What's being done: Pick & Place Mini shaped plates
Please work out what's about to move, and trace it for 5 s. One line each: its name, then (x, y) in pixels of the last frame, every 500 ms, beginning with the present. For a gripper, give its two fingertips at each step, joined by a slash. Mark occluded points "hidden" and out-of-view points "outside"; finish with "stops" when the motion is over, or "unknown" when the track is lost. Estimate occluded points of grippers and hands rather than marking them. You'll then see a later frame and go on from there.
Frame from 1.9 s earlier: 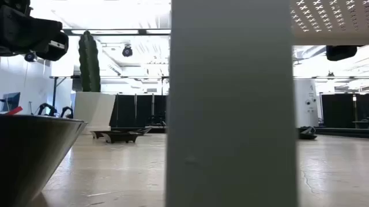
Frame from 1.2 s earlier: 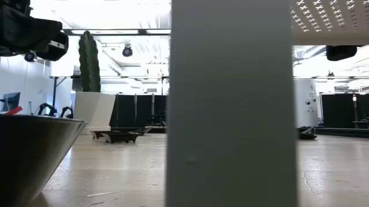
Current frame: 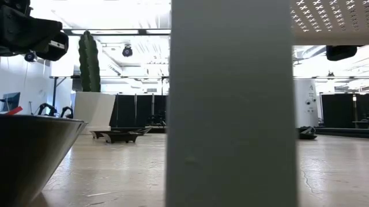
left gripper: (62, 25)/(60, 27) (62, 25)/(60, 27) (62, 25)/(60, 27) (62, 25)/(60, 27) (64, 22)/(62, 24) (72, 24)/(70, 26) (73, 43)/(71, 44) (77, 59)/(75, 61) (88, 74)/(85, 76) (93, 98)/(88, 100) (100, 117)/(95, 117)

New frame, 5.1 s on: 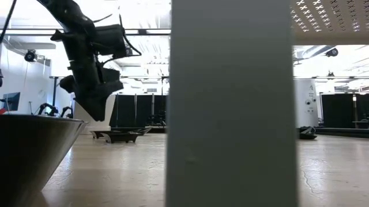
small black footed plate: (104, 135) (104, 135) (104, 135) (105, 134) (107, 134) (117, 118) (139, 74) (156, 10) hidden hidden hidden
left gripper: (102, 120)/(96, 120) (102, 126)/(97, 125) (101, 133)/(97, 131) (101, 134)/(98, 133) (101, 133)/(98, 132) (110, 116)/(108, 116) (130, 71)/(127, 71) (146, 8)/(143, 9) outside outside outside

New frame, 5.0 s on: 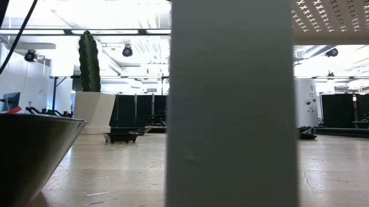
glossy black deep dish: (30, 155) (30, 155) (30, 155) (30, 155) (30, 155) (30, 155) (30, 155) (30, 155) (30, 155) (30, 155) (37, 134)
left gripper: outside outside outside outside outside outside outside outside outside (0, 135)/(3, 128) (6, 112)/(9, 106)

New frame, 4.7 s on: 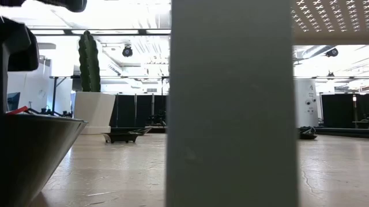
glossy black deep dish: (30, 155) (42, 119) (53, 83) hidden hidden hidden hidden hidden hidden hidden hidden
left gripper: (0, 135)/(3, 128) (11, 97)/(14, 91) (22, 58)/(24, 54) outside outside outside outside outside outside outside outside

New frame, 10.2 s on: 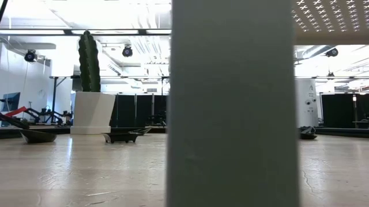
small black leaf-shaped plate: (38, 137) (38, 137) (38, 137) (38, 137) (38, 137) (38, 137) (37, 136) (66, 103) (145, 35) hidden hidden
left gripper: outside (90, 47)/(82, 48) (49, 95)/(43, 95) (40, 122)/(32, 119) (48, 134)/(37, 129) (47, 140)/(39, 134) (46, 140)/(41, 136) (71, 106)/(66, 103) (147, 35)/(143, 31) outside outside

